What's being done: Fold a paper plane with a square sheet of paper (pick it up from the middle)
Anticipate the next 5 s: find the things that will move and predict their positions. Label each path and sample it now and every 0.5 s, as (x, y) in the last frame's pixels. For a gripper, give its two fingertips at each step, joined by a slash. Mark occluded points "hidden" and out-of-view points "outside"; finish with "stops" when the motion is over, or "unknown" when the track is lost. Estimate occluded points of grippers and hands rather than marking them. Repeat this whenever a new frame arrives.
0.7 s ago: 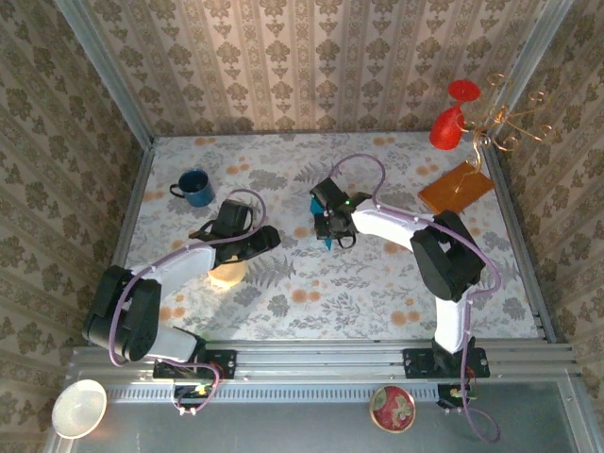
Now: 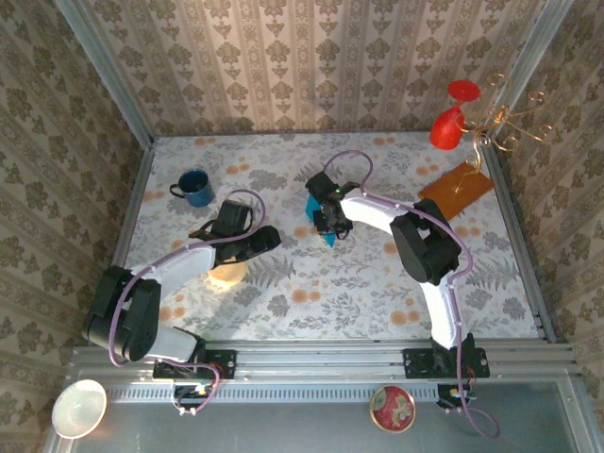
blue folded paper plane: (320, 216) (321, 212) (321, 209) (321, 206) (319, 200) (324, 196) (328, 195) stops
robot's left gripper: (259, 248)/(276, 240) (253, 250)/(278, 240) (254, 240)/(280, 230) (253, 241)/(280, 231) (253, 241)/(280, 230) (248, 239)/(275, 228) (218, 217)/(247, 205) (171, 230)/(206, 220) (178, 224)/(212, 221) (182, 216)/(215, 216) (184, 216)/(216, 216)
robot's right gripper: (326, 229)/(334, 228) (325, 227)/(334, 226) (323, 215)/(332, 214) (326, 217)/(333, 216) (324, 211)/(334, 210) (327, 206)/(336, 205) (332, 183)/(352, 184) (405, 209)/(441, 218) (432, 218)/(467, 230) (422, 211)/(456, 218) (412, 209)/(445, 213)

